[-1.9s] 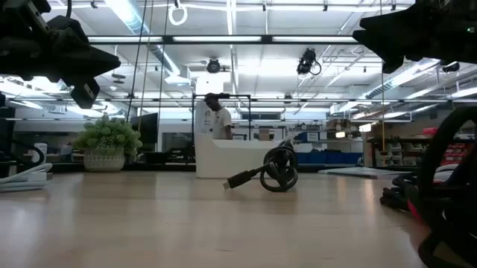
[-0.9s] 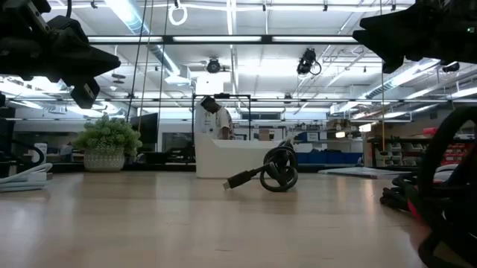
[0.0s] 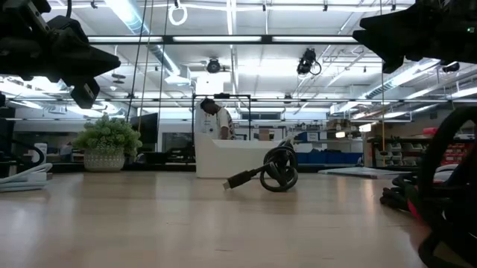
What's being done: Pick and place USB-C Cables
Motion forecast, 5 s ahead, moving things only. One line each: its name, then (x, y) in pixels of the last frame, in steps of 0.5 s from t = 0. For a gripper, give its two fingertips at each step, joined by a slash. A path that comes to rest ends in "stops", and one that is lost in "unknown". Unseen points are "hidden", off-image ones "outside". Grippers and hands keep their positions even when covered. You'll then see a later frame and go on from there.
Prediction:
small coiled black cable: (265, 169) (265, 169) (265, 169) (265, 169) (265, 169) (265, 169) (265, 169) (266, 169) (275, 166) (270, 146) (249, 115)
robot's right gripper: (360, 24)/(354, 34) (360, 24)/(354, 34) (363, 12)/(357, 23) (354, 27)/(349, 45) (314, 56)/(315, 66) (289, 106)/(283, 108) (288, 140)/(268, 134) (285, 152)/(262, 147) (296, 169)/(280, 166) (287, 159)/(283, 158) (232, 94)/(231, 92)

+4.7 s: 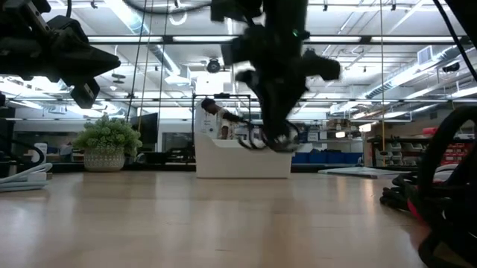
small coiled black cable: (264, 133) (238, 102) hidden hidden hidden hidden hidden hidden hidden hidden hidden
black cable bundle with red tie: (438, 191) (438, 191) (438, 191) (438, 191) (438, 191) (438, 191) (438, 191) (439, 191) (442, 192) (391, 170) (300, 130)
white plastic bin: (244, 157) (244, 157) (249, 157) (254, 157) stops
robot's right gripper: (269, 131)/(265, 130) (234, 103)/(234, 102) (236, 127)/(237, 127) (242, 136)/(244, 136) (236, 112)/(237, 113) (253, 76)/(241, 84) (312, 115)/(278, 122) outside/(358, 167) outside/(387, 205) (445, 216)/(429, 213) (326, 139)/(323, 139)

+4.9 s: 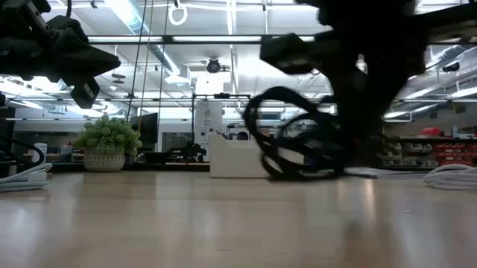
black cable bundle with red tie: (317, 138) (252, 111) (254, 130) (258, 148) stops
thin white cable bundle: (455, 177) (455, 177) (455, 177) (455, 177) (455, 177) (455, 177) (455, 177) (454, 178) (453, 179) (417, 150) (319, 100)
robot's right gripper: (347, 153)/(345, 153) (264, 101)/(263, 100) (268, 127)/(267, 126) (262, 138)/(261, 134) (249, 116)/(249, 112) (350, 119)/(339, 118) (461, 134)/(451, 133) outside outside (424, 157)/(424, 158) (304, 93)/(304, 93)

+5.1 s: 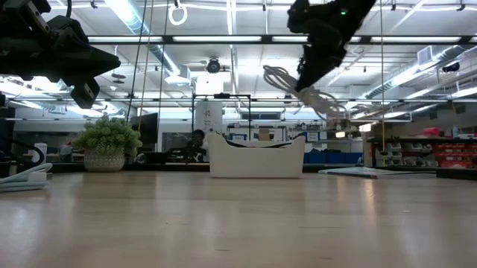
black cable bundle with red tie: (258, 150) (258, 150) (261, 150) (266, 150) stops
thin white cable bundle: (305, 93) (274, 116) (254, 138) (252, 151) stops
robot's left gripper: (120, 66)/(119, 62) (120, 64)/(119, 61) (120, 65)/(119, 62) (120, 65)/(119, 62) (120, 66)/(119, 62) (120, 65)/(119, 62) (120, 66)/(119, 63) (120, 65)/(119, 62) (120, 66)/(119, 62) (120, 23)/(119, 19) outside
robot's right gripper: (297, 90)/(298, 91) (259, 105)/(259, 105) (247, 136)/(247, 135) (250, 151)/(251, 149) (246, 128)/(248, 125) (261, 85)/(262, 83) (294, 40)/(295, 40) (331, 12)/(329, 14) outside outside outside

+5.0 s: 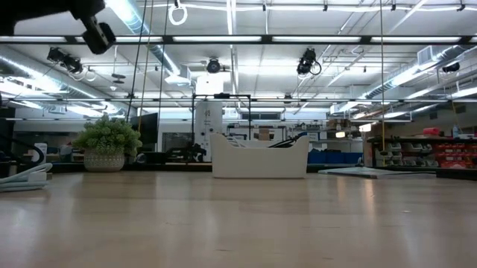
thick white looped cable: (22, 179) (22, 179) (22, 179) (22, 179) (22, 179) (25, 179) (33, 169) (56, 121) (88, 80) (130, 57) (164, 51)
robot's left gripper: outside (115, 7)/(114, 2) outside outside outside/(1, 175) outside outside (29, 136)/(29, 135) (100, 91)/(101, 88) (141, 61)/(142, 57) (168, 59)/(166, 56)

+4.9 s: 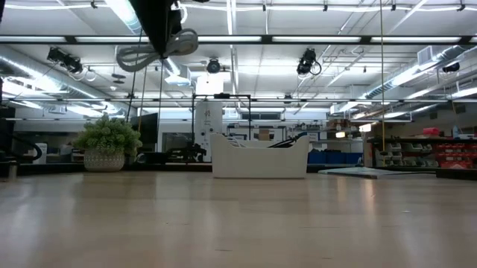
thick white looped cable: (157, 51) (190, 52) (223, 53) (256, 54) (263, 89) (252, 139) (251, 145) stops
robot's left gripper: (163, 57)/(162, 53) (173, 61)/(169, 59) (225, 57)/(224, 57) (260, 56)/(261, 56) (266, 90)/(268, 91) (255, 139)/(257, 140) (247, 130)/(252, 134) (233, 98)/(236, 99) (219, 83)/(220, 82) (218, 76)/(216, 76) (194, 102)/(192, 104)

